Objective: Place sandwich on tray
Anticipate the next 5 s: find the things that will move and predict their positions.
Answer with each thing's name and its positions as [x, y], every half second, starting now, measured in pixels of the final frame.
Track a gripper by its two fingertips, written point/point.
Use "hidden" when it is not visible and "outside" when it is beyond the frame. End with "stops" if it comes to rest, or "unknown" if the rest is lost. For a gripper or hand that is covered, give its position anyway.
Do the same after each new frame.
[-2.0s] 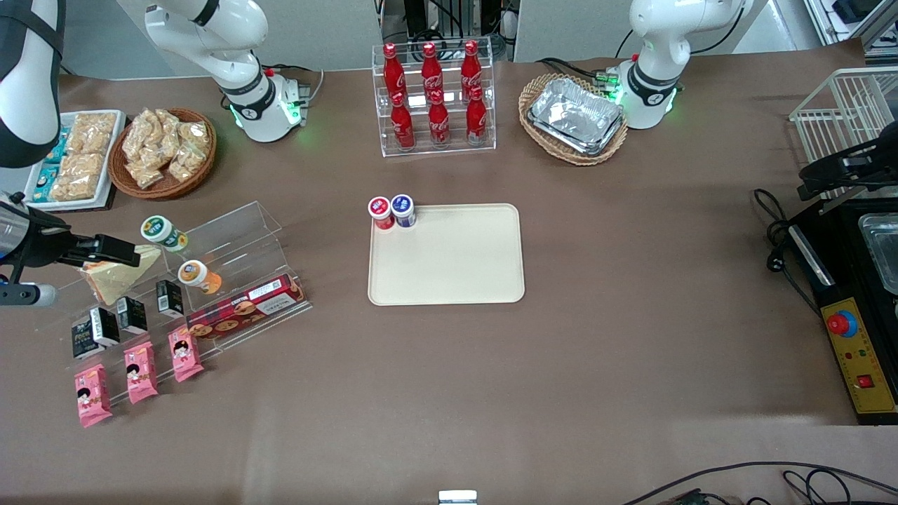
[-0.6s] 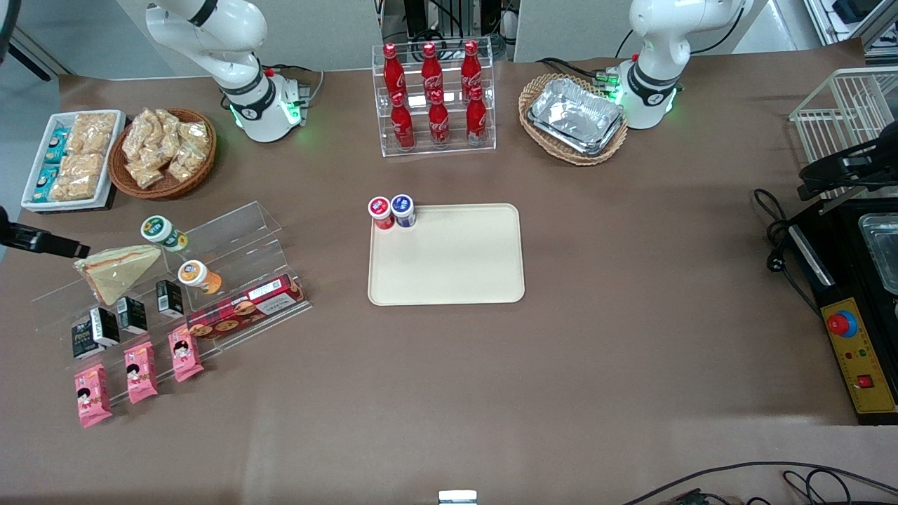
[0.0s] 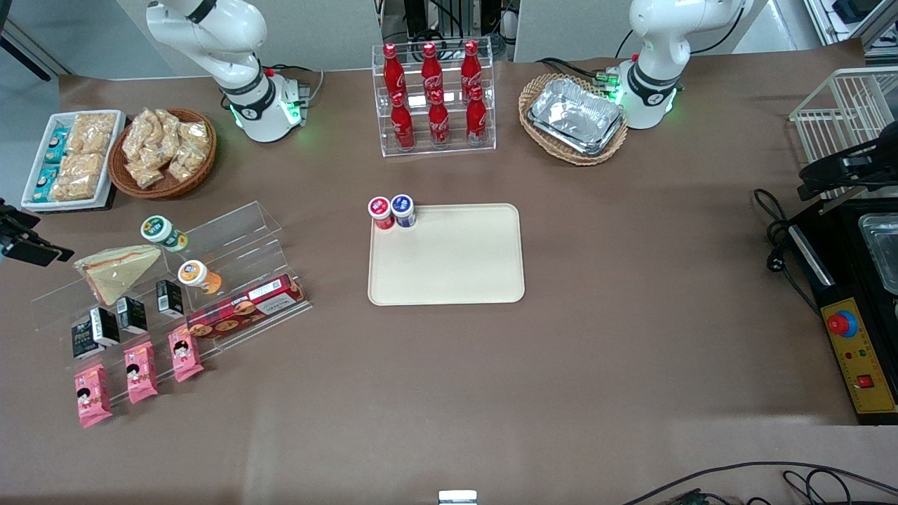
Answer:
wrapped triangular sandwich: [118, 269] [118, 269] [118, 269] [118, 269] [118, 269] [118, 269] [114, 268] [83, 258] [126, 259] [229, 255] [327, 248]
gripper: [39, 226]/[69, 256] [72, 233]/[97, 262] [98, 237]/[122, 265] [90, 238]/[116, 265] [86, 256]/[111, 282] [89, 263]/[116, 287] [89, 269]/[103, 278] [58, 263]/[69, 268] [95, 265]/[108, 266] [210, 263]/[224, 260] [324, 240]/[336, 232]

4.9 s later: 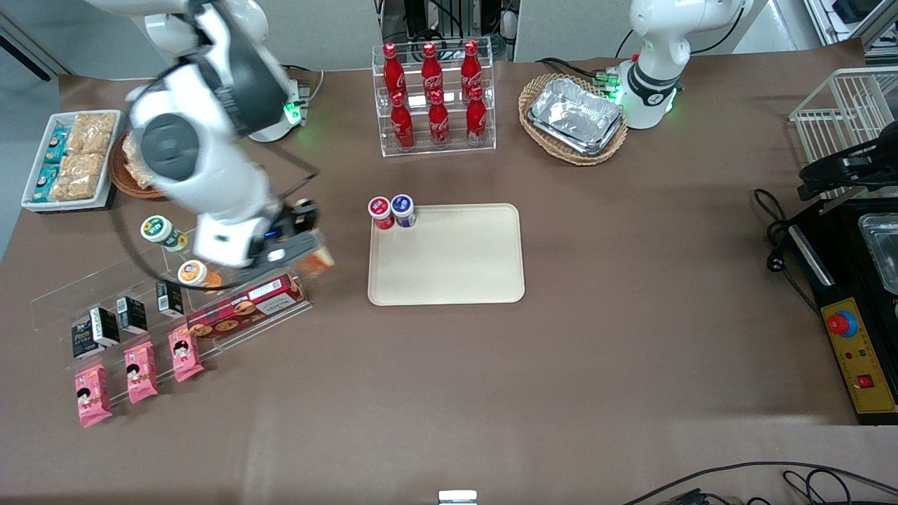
wrapped triangular sandwich: [305, 250] [382, 244] [433, 238] [444, 244] [445, 257] [441, 273] stops
gripper: [295, 245]/[307, 239] [372, 238]/[382, 229] [425, 237]/[430, 227] [457, 241]/[460, 231] [447, 265]/[450, 255] [445, 281]/[448, 268] [449, 286]/[454, 267] [445, 294]/[460, 260] [381, 310]/[412, 276] [286, 322]/[327, 292] [160, 300]/[209, 284]

